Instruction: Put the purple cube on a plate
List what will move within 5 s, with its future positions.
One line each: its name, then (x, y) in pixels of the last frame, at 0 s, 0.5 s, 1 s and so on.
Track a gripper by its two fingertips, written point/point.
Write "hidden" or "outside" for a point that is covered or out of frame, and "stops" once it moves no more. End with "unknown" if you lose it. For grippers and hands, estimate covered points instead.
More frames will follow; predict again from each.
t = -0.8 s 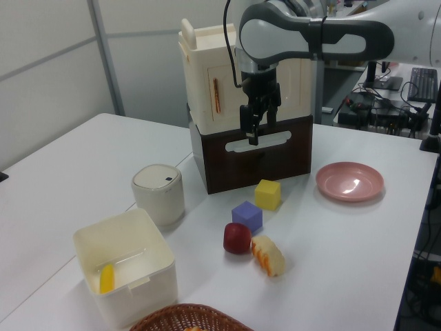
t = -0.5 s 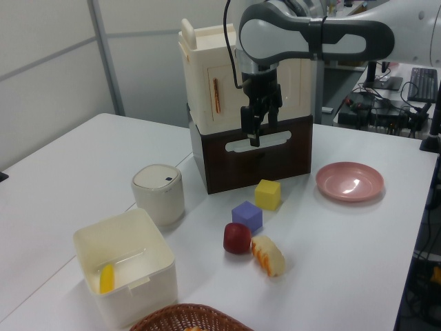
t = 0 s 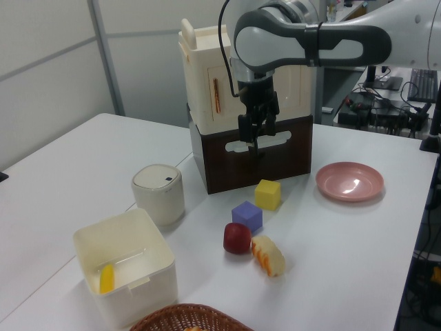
purple cube: (247, 217) (247, 217) (247, 217) (247, 217) (247, 217) (247, 217) (250, 213) (278, 187) (308, 170) (329, 163) (345, 161)
gripper: (271, 135)/(255, 153) (266, 153)/(247, 171) (263, 176)/(244, 192) (261, 200)/(241, 216) (261, 205)/(242, 222) (257, 209)/(239, 225) (256, 210)/(244, 220) (284, 183)/(274, 194) (314, 168)/(305, 177) (337, 160)/(330, 167) (350, 161)/(343, 168)

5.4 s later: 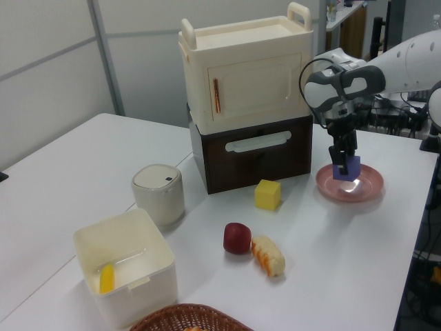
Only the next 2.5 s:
purple cube: (347, 168) (351, 180) stops
gripper: (352, 167)/(345, 174) (357, 164)/(345, 176) (341, 155)/(326, 167) (308, 163)/(290, 176) (264, 173)/(244, 189) (265, 142)/(244, 159)

